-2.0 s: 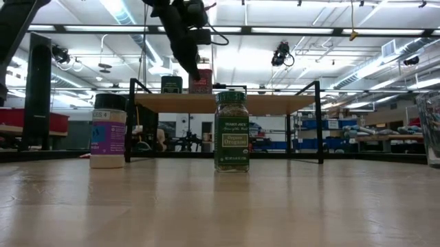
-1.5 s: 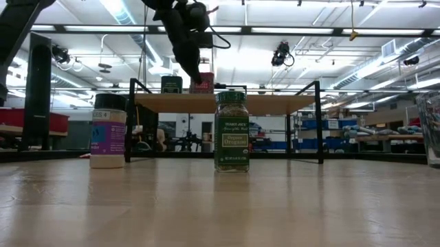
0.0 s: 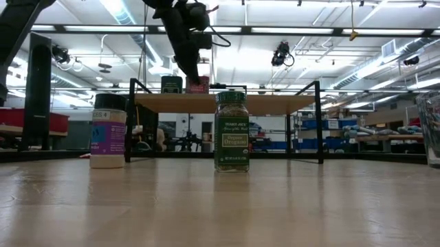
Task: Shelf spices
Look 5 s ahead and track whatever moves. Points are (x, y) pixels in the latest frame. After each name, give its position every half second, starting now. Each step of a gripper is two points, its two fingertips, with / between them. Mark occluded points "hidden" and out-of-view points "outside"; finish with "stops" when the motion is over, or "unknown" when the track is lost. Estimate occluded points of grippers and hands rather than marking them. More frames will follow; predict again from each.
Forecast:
robot's left gripper: (197, 85)/(198, 84) (211, 59)/(212, 56) (209, 57)/(209, 56) (199, 70)/(199, 70) (194, 87)/(194, 87) (191, 89)/(191, 89) (191, 89)/(191, 89) (201, 79)/(201, 79) outside (155, 38)/(155, 38) (150, 52)/(150, 52)

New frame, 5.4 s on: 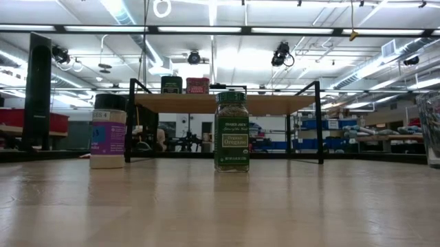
purple-label spice bottle: (108, 131) (108, 131) (108, 131) (108, 131) (108, 131) (109, 131) (119, 125) (160, 100) (201, 74) (228, 65) (229, 77)
robot's left gripper: outside (114, 40)/(105, 28) (111, 87)/(103, 77) (113, 96)/(112, 86) (112, 113)/(111, 105) (119, 119)/(119, 114) (129, 114)/(129, 109) (181, 39)/(184, 27) (210, 28)/(217, 21) (229, 57)/(238, 53) (225, 68)/(234, 66)

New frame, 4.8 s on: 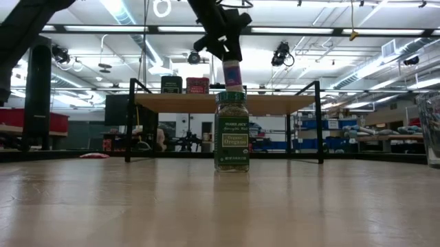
purple-label spice bottle: (232, 74) (223, 81) (222, 83) stops
robot's left gripper: (231, 63)/(240, 60) (223, 70)/(232, 68) (222, 75)/(231, 72) (223, 76)/(232, 73) (222, 76)/(233, 73) (230, 69)/(241, 66) (243, 36)/(245, 36) (225, 67)/(225, 67) (232, 81)/(232, 81) (231, 65)/(231, 65) (224, 79)/(224, 79)

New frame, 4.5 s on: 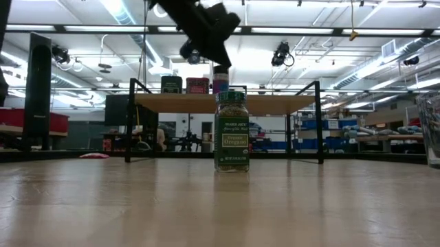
robot's left gripper: (231, 65)/(231, 65) (224, 79)/(224, 79) (220, 79)/(220, 79) (222, 76)/(222, 76) (223, 74)/(223, 74) (221, 75)/(221, 75) (224, 73)/(224, 73) (223, 75)/(223, 75) (221, 76)/(221, 76) (224, 74)/(224, 74) (232, 68)/(232, 68)

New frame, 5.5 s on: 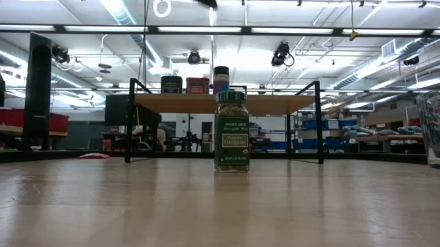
green oregano jar: (232, 132) (232, 132) (232, 132) (232, 132) (232, 132) (232, 132) (232, 132) (232, 132) (233, 132) (230, 131) (225, 123)
robot's left gripper: (216, 10)/(216, 10) outside (189, 13)/(189, 13) (163, 62)/(163, 62) (135, 66)/(135, 66) (130, 61)/(130, 61) (131, 62)/(131, 62) (132, 62)/(132, 62) (132, 62)/(132, 62) stops
robot's right gripper: outside outside outside (201, 24)/(215, 38) (196, 33)/(211, 49) (204, 36)/(223, 57) (221, 69)/(240, 85) (219, 88)/(241, 101) (221, 103)/(244, 113) (211, 118)/(234, 127) (209, 113)/(224, 121)

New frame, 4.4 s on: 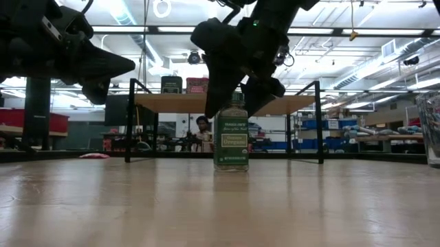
green oregano jar: (231, 132) (226, 125) (218, 114) (207, 84) (215, 59) (236, 64) (247, 76) (254, 82) (238, 67) (254, 29) hidden
robot's left gripper: (132, 63)/(132, 63) (132, 66)/(132, 66) (132, 66)/(132, 65) (132, 66)/(132, 66) (132, 66)/(132, 66) (132, 68)/(132, 68) (132, 70)/(132, 69) (132, 70)/(132, 70) stops
robot's right gripper: (210, 117)/(234, 127) (210, 115)/(225, 122) (199, 100)/(215, 109) (188, 68)/(202, 77) (201, 31)/(213, 35) (221, 57)/(232, 57) (235, 71)/(244, 70) (242, 76)/(252, 75) (228, 62)/(238, 62) (243, 23)/(253, 24) outside

